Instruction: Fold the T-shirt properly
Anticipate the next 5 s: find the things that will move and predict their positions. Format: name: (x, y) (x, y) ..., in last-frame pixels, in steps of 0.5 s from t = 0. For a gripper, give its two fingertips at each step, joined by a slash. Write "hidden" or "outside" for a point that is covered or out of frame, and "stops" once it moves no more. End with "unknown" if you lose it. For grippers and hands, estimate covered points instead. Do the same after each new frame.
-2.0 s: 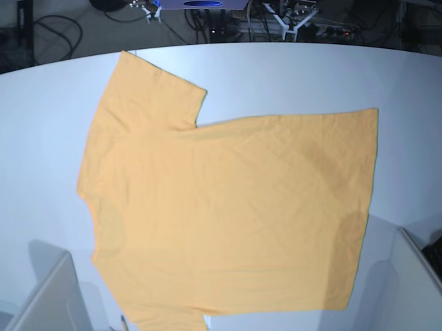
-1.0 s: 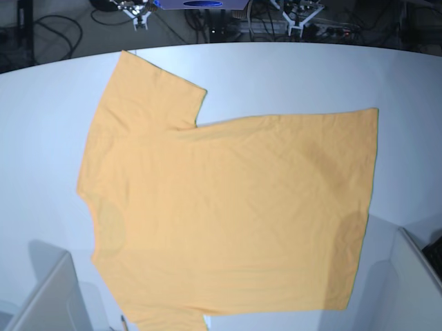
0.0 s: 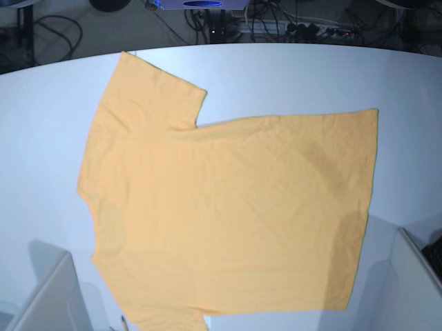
yellow T-shirt: (217, 202) (217, 202) (217, 202) (217, 202) (217, 202) (218, 203) (218, 203) (218, 203) (218, 203) (221, 198) (228, 182)
robot's left gripper: outside (361, 21)/(361, 21) (371, 47)/(370, 47) (395, 53)/(373, 60) (415, 74)/(397, 84) (410, 79)/(396, 92) (389, 103)/(379, 117) (375, 116)/(364, 129) (368, 125)/(358, 139) (362, 122)/(361, 122) (371, 96)/(371, 97)
robot's right gripper: outside (87, 25)/(87, 25) (92, 86)/(86, 82) (92, 112)/(84, 98) (115, 115)/(107, 102) (113, 102)/(113, 102) (114, 102)/(113, 102) (114, 102)/(114, 102) (114, 102)/(114, 102) (114, 101)/(114, 101) (112, 84)/(112, 83)

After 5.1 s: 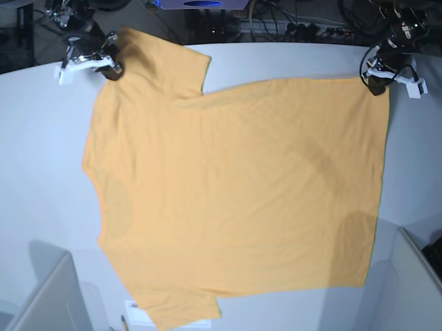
yellow T-shirt: (230, 178) (231, 187) (233, 200) (235, 212) (235, 219) stops
robot's left gripper: (373, 94)/(373, 94) (378, 114)/(378, 115) (379, 137)/(378, 137) (379, 158)/(379, 158) (378, 174)/(378, 174) (363, 181)/(363, 181) (365, 181)/(365, 182) (365, 181)/(364, 182) (394, 183)/(377, 200) (400, 131)/(390, 148) (384, 137)/(374, 155)
robot's right gripper: (112, 81)/(112, 81) (116, 113)/(116, 112) (115, 159)/(114, 158) (118, 194)/(118, 193) (118, 219)/(118, 218) (123, 218)/(123, 218) (128, 224)/(128, 224) (127, 225)/(126, 225) (86, 223)/(82, 210) (88, 175)/(82, 155) (97, 166)/(93, 146)

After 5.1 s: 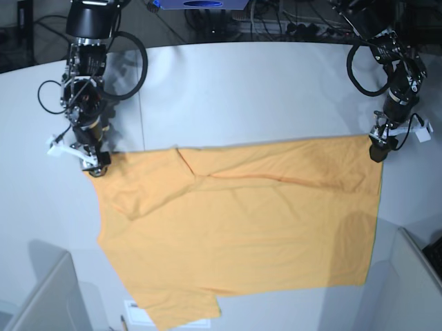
yellow T-shirt: (235, 220) (235, 221) (234, 220) (232, 204) (230, 176) (229, 153) (230, 145) (231, 142) (233, 141) stops
robot's left gripper: (384, 139)/(375, 157) (377, 150)/(371, 164) (367, 153)/(367, 154) (373, 133)/(372, 134) (375, 101)/(374, 101) (374, 77)/(373, 77) (374, 71)/(373, 71) (410, 67)/(391, 81) (426, 128)/(407, 143) (419, 154)/(393, 165) (417, 147)/(392, 159)
robot's right gripper: (94, 168)/(91, 148) (92, 176)/(89, 156) (89, 164)/(89, 163) (79, 141)/(79, 140) (76, 109)/(76, 108) (75, 83)/(75, 82) (75, 79)/(75, 78) (70, 87)/(66, 69) (63, 166)/(59, 148) (86, 228)/(77, 212) (115, 241)/(98, 229)

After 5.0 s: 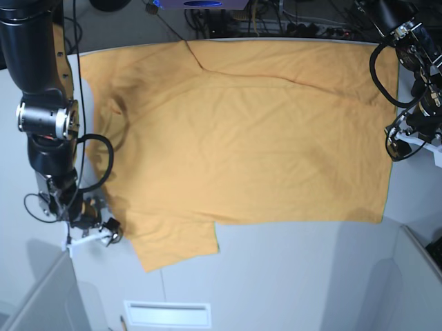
robot's left gripper: (417, 147)/(392, 159) (418, 151)/(393, 163) (419, 152)/(394, 163) (408, 191)/(391, 197) (396, 218)/(370, 227) (392, 212)/(366, 221) (390, 212)/(364, 221) (390, 209)/(364, 218) (376, 213)/(375, 213) (372, 209)/(371, 210) (382, 205)/(381, 205)
robot's right gripper: (115, 241)/(98, 229) (125, 239)/(106, 228) (136, 236)/(121, 230) (129, 231)/(129, 230) (126, 229)/(126, 229) (126, 229)/(126, 229) (126, 229)/(126, 229) (126, 229)/(125, 229) (125, 228)/(125, 228) (131, 237)/(131, 237) (126, 244)/(125, 244)

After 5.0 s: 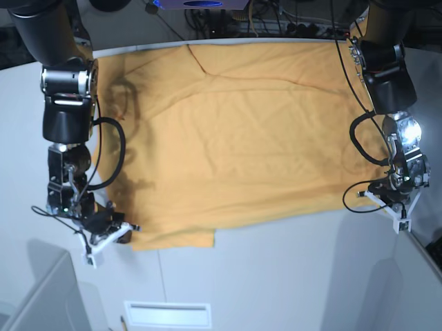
yellow T-shirt: (233, 139) (234, 132) (235, 122) (236, 113) (237, 107) (237, 104) (238, 102) (238, 102) (238, 102) (238, 102) (238, 106)
robot's left gripper: (382, 205)/(381, 205) (386, 190)/(385, 190) (386, 172)/(385, 173) (386, 163)/(385, 163) (384, 144)/(382, 144) (391, 119)/(389, 119) (389, 113)/(388, 113) (394, 109)/(381, 108) (383, 118)/(377, 118) (381, 104)/(381, 104) (381, 107)/(381, 107)
robot's right gripper: (126, 244)/(125, 244) (115, 226)/(115, 226) (105, 199)/(105, 199) (104, 186)/(103, 186) (99, 163)/(98, 163) (106, 143)/(105, 143) (106, 124)/(105, 124) (109, 117)/(101, 115) (117, 135)/(117, 135) (115, 106)/(115, 106) (121, 121)/(121, 121)

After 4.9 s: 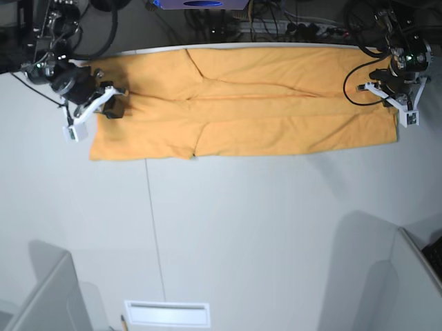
yellow T-shirt: (238, 102) (239, 123) (237, 135) (237, 134) (237, 134) (237, 134) (238, 134) (241, 133) (249, 130) (229, 131) (219, 133)
robot's left gripper: (382, 106)/(382, 106) (379, 132)/(379, 132) (375, 143)/(375, 143) (412, 138)/(411, 138) (416, 115)/(386, 122) (401, 128)/(375, 137) (385, 135)/(378, 137) (390, 134)/(389, 134) (385, 134)/(383, 134) (317, 139)/(315, 139) (266, 143)/(264, 142)
robot's right gripper: (118, 120)/(118, 120) (113, 136)/(113, 136) (100, 167)/(100, 167) (106, 183)/(106, 183) (120, 141)/(120, 141) (142, 131)/(142, 131) (139, 126)/(139, 126) (139, 119)/(139, 119) (140, 118)/(140, 118) (139, 121)/(139, 121) (138, 125)/(138, 125)

